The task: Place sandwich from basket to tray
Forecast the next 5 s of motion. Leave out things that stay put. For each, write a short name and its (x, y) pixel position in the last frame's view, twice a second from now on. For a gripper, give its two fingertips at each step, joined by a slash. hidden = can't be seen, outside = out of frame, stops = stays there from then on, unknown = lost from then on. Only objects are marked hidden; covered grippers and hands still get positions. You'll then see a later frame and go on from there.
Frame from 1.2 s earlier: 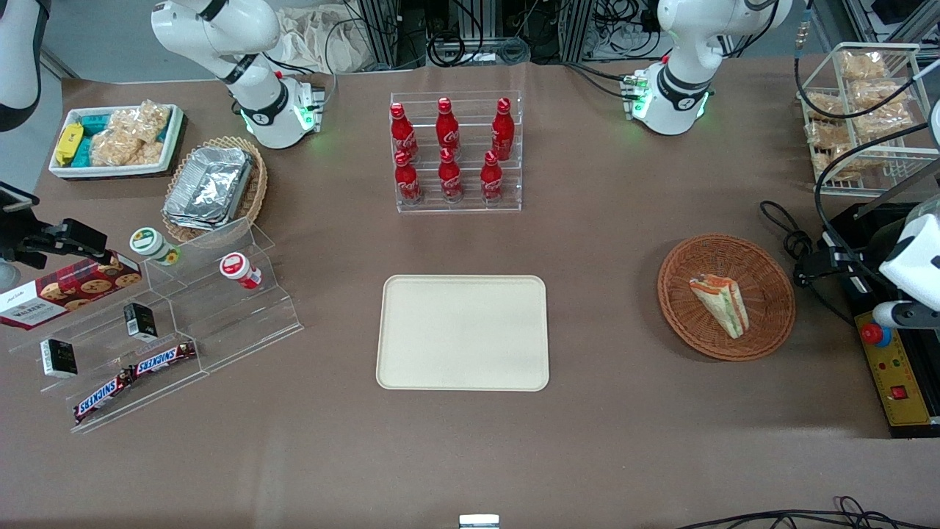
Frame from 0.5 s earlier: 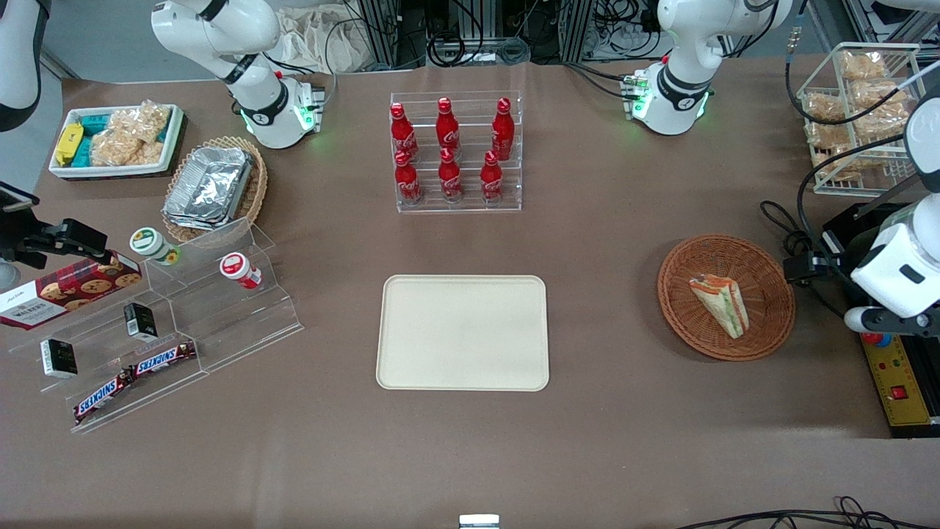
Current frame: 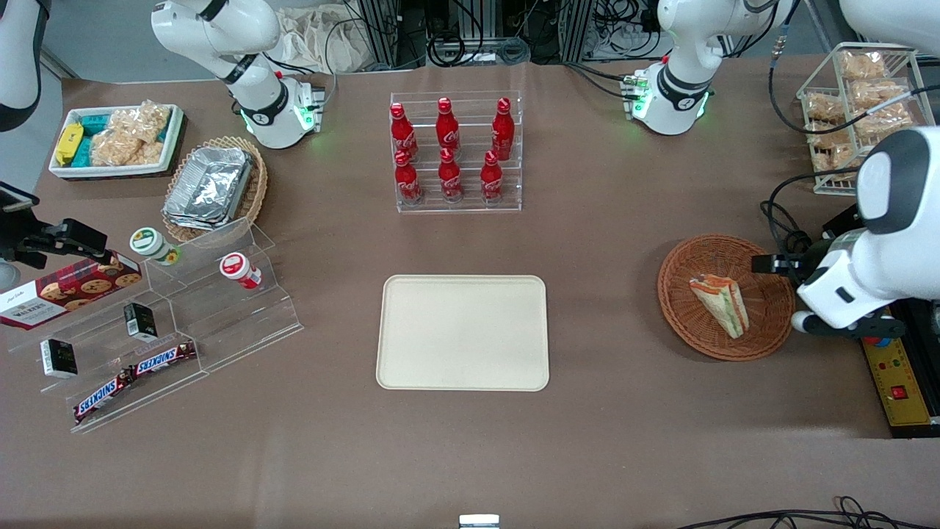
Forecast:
wrapped triangular sandwich: (721, 304) (721, 304) (721, 304) (718, 304) (722, 297) (743, 280) (703, 283) hidden (526, 339) stops
gripper: (757, 270)/(811, 272) (729, 298)/(775, 290) (722, 313)/(759, 297) (716, 314)/(747, 297) (718, 304)/(730, 299) (758, 271)/(766, 269) (705, 281)/(713, 281) (565, 313)/(573, 314) (524, 335)/(530, 336) (512, 334)/(544, 336) (594, 305)/(645, 306)

